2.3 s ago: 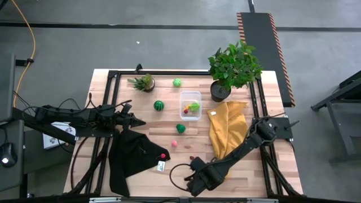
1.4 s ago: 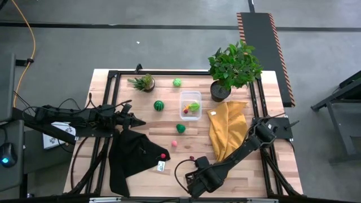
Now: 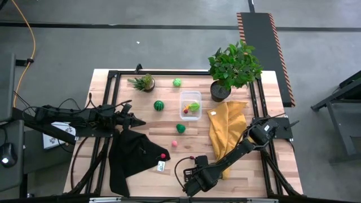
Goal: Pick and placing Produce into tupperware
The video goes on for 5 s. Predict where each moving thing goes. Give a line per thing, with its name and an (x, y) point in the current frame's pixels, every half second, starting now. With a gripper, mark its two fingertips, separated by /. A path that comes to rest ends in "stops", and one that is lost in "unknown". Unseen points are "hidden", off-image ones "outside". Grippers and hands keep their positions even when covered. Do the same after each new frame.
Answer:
robot's right gripper: (198, 174)/(204, 173) (198, 173)/(204, 173) (198, 173)/(205, 173) (198, 175)/(205, 174) (198, 175)/(205, 175) (198, 176)/(205, 176) (200, 176)/(203, 175) (200, 176)/(203, 175) (199, 174)/(202, 173) (196, 171)/(199, 170) (196, 164)/(199, 163)

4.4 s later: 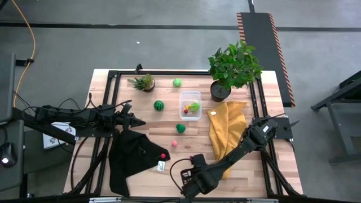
robot's right gripper: (197, 171)/(200, 170) (196, 166)/(199, 165) (193, 157)/(196, 154) (194, 152)/(196, 149) (193, 143)/(196, 140) (205, 133)/(207, 130) (201, 131)/(203, 129) (193, 121)/(195, 120) (187, 115)/(190, 113) (186, 109)/(189, 109) (186, 109)/(189, 108)

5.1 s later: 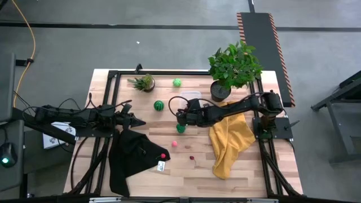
robot's right gripper: (186, 109)/(189, 108) (185, 109)/(189, 108) (184, 109)/(188, 108) (180, 113)/(184, 112) (174, 127)/(177, 125) (173, 152)/(175, 149) (189, 162)/(190, 158) (191, 160)/(193, 156) (190, 163)/(193, 160) (193, 161)/(197, 158) (191, 160)/(195, 159)

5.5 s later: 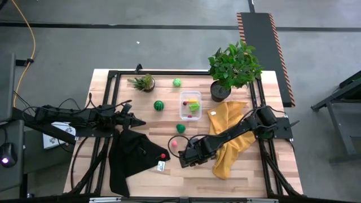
robot's right gripper: (192, 163)/(196, 162) (191, 159)/(195, 157) (189, 159)/(195, 158) (189, 158)/(194, 157) (189, 158)/(195, 157) (190, 158)/(195, 157) (191, 158)/(193, 157) (187, 158)/(189, 157) (188, 154)/(191, 153) (195, 143)/(197, 141) (199, 132)/(201, 130)

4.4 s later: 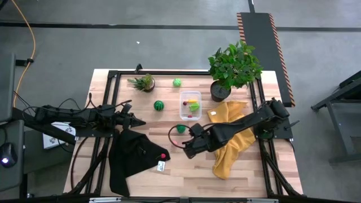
robot's right gripper: (194, 144)/(196, 143) (199, 135)/(201, 133) (195, 119)/(197, 117) (187, 111)/(189, 109) (187, 109)/(189, 107) (188, 107)/(190, 105) (187, 108)/(190, 106) (187, 108)/(190, 106) (180, 109)/(184, 107) (170, 128)/(172, 124) (184, 138)/(185, 133)

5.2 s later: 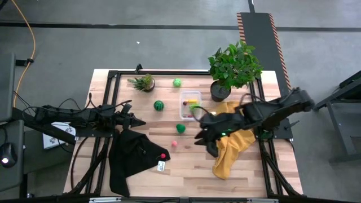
robot's right gripper: (194, 143)/(195, 138) (205, 135)/(205, 131) (212, 127)/(213, 123) (217, 121)/(218, 118) (217, 116)/(218, 113) (219, 112)/(221, 110) (219, 113)/(221, 110) (218, 116)/(220, 112) stops

